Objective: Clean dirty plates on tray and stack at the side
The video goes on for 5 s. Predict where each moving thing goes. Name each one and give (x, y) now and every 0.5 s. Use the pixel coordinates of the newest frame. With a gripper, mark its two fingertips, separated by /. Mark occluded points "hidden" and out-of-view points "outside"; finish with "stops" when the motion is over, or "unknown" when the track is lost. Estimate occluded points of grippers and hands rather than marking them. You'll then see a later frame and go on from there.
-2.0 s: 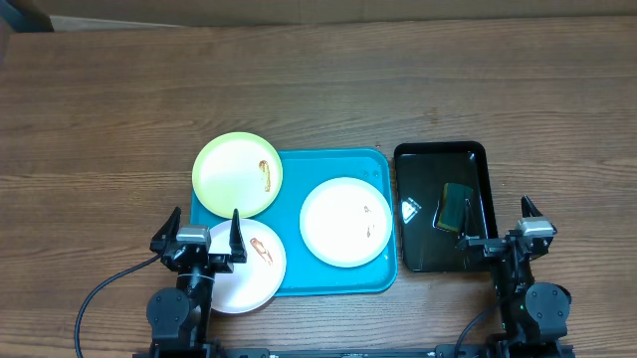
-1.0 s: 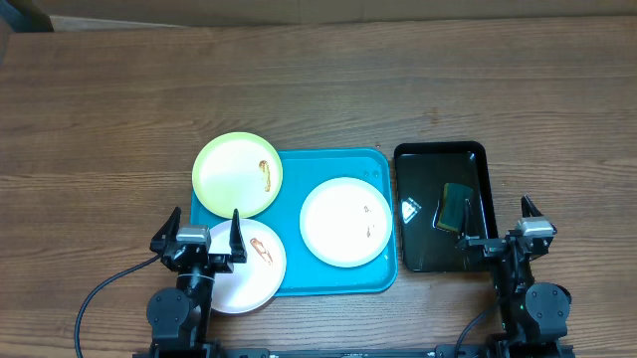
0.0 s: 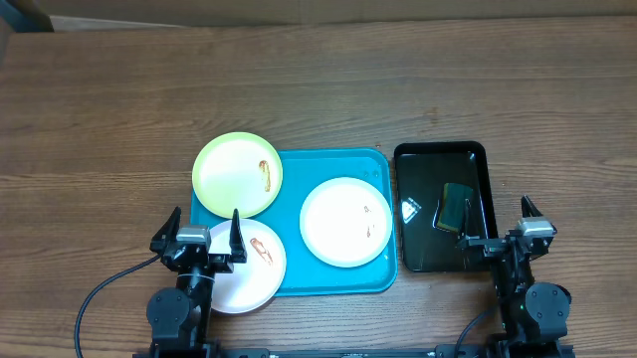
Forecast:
robot's left gripper: (179, 209)/(233, 211) (179, 209)/(233, 211) (179, 209)/(233, 211) (179, 209)/(233, 211) (178, 207)/(233, 209) (159, 200)/(221, 202) (178, 161)/(236, 165) (204, 188)/(241, 183) (215, 242)/(244, 237) (221, 256)/(258, 250) (224, 260)/(268, 251)

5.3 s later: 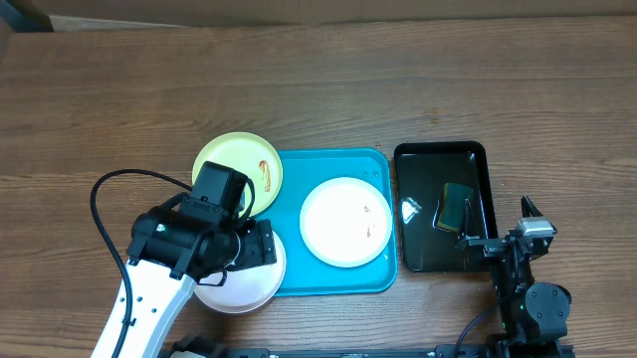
robot's left gripper: (225, 257)/(271, 247) (225, 253)/(274, 243) (256, 247)/(257, 246) (283, 230)/(303, 229) (295, 229)/(326, 226) (293, 231)/(315, 228) stops
robot's right gripper: (466, 205)/(522, 201) (466, 205)/(522, 201) (466, 205)/(522, 201) (461, 207)/(516, 200) (463, 205)/(517, 193) (430, 184)/(476, 193) (444, 195)/(488, 209) (443, 216)/(478, 230) (440, 223)/(468, 235) (424, 229)/(461, 241) (429, 202)/(456, 209)

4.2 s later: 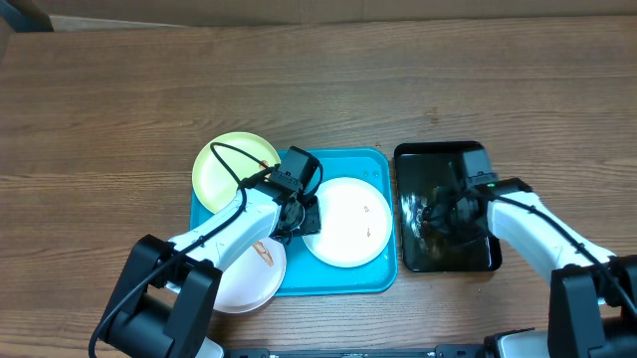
white plate: (345, 222) (345, 222) (345, 222) (346, 222) (348, 222) (347, 220) (342, 217) (337, 215) stops
green and yellow sponge: (447, 214) (445, 215) (444, 217) (446, 218) (453, 218) (455, 218) (458, 214) (459, 212) (458, 213) (455, 214) (413, 202)
robot's left gripper: (296, 227)/(315, 224) (296, 227)/(315, 224) (296, 227)/(315, 224) (296, 228)/(313, 226) (305, 227)/(306, 227) (306, 222)/(306, 222) (298, 221)/(299, 221) (284, 223)/(297, 220) (291, 220)/(291, 220) stops
robot's right gripper: (442, 231)/(445, 232) (419, 206)/(459, 218) (434, 204)/(450, 208) (447, 217)/(447, 217) (455, 209)/(456, 209) (452, 209)/(453, 209) (456, 204)/(457, 204) (456, 201)/(457, 201) (454, 207)/(455, 207) (452, 205)/(452, 205) (403, 184)/(404, 184)

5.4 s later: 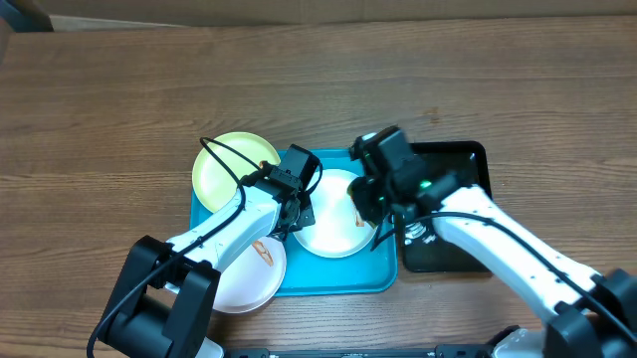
white plate: (335, 213) (335, 213) (335, 213) (335, 213) (335, 213) (335, 213) (335, 213) (335, 213) (331, 207) (326, 202) (321, 174)
green and yellow sponge: (363, 198) (360, 205) (360, 206) (360, 207) (351, 209) (350, 181) (356, 197) (344, 215) (393, 207) (442, 199) (452, 211)
robot's left gripper: (291, 220)/(291, 220) (291, 220)/(291, 220) (291, 220)/(291, 220) (291, 220)/(291, 220) (291, 220)/(292, 220) (291, 220)/(291, 220) (291, 220)/(292, 220) (291, 220)/(292, 220) (291, 220)/(291, 220) (285, 212)/(285, 212) (283, 176)/(283, 176)
robot's right gripper: (363, 198)/(364, 198) (356, 201)/(360, 199) (353, 209)/(372, 199) (364, 207)/(365, 206) (352, 217)/(352, 217) (350, 185)/(350, 185) (359, 201)/(359, 201) (341, 221)/(341, 221) (360, 178)/(360, 178) (451, 197)/(451, 197) (457, 211)/(463, 212)

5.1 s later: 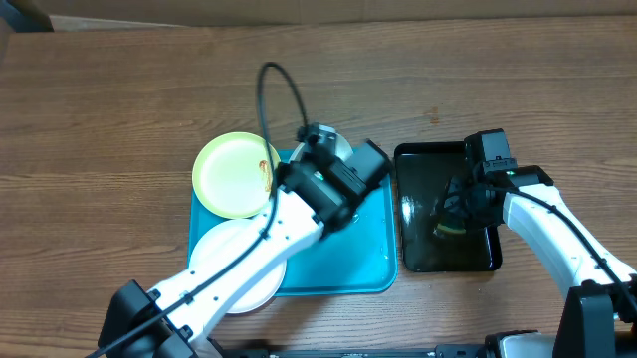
white plate: (320, 167) (324, 162) (323, 162) (328, 161) (251, 138) (174, 116) (102, 164) (116, 184) (126, 192) stops
robot's left gripper: (285, 173)/(286, 173) (301, 159)/(301, 160) (305, 156)/(305, 156) (309, 156)/(309, 156) (281, 149)/(281, 149) (151, 133)/(151, 133) (67, 198)/(67, 198) (87, 218)/(87, 217) (104, 221)/(127, 183) (155, 194)/(189, 165) (187, 217)/(230, 196)
robot's right gripper: (456, 210)/(466, 213) (438, 206)/(485, 217) stops

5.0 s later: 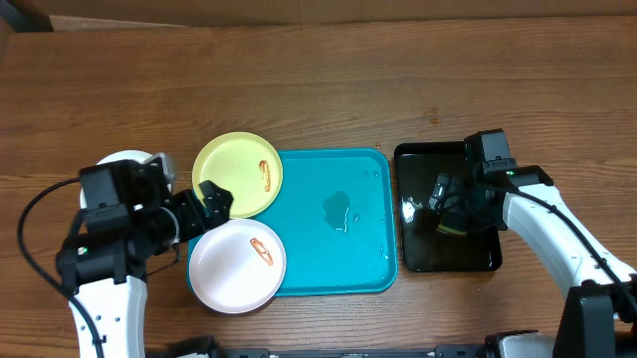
robot's left gripper: (187, 217)/(230, 196) (244, 222)/(292, 218) (191, 255)/(243, 237) (197, 288)/(245, 263) (188, 289)/(230, 257) (179, 285)/(211, 257) (184, 285)/(220, 260) (192, 284)/(227, 263) (212, 276)/(252, 258) (264, 252)/(284, 245) (275, 261)/(291, 256)

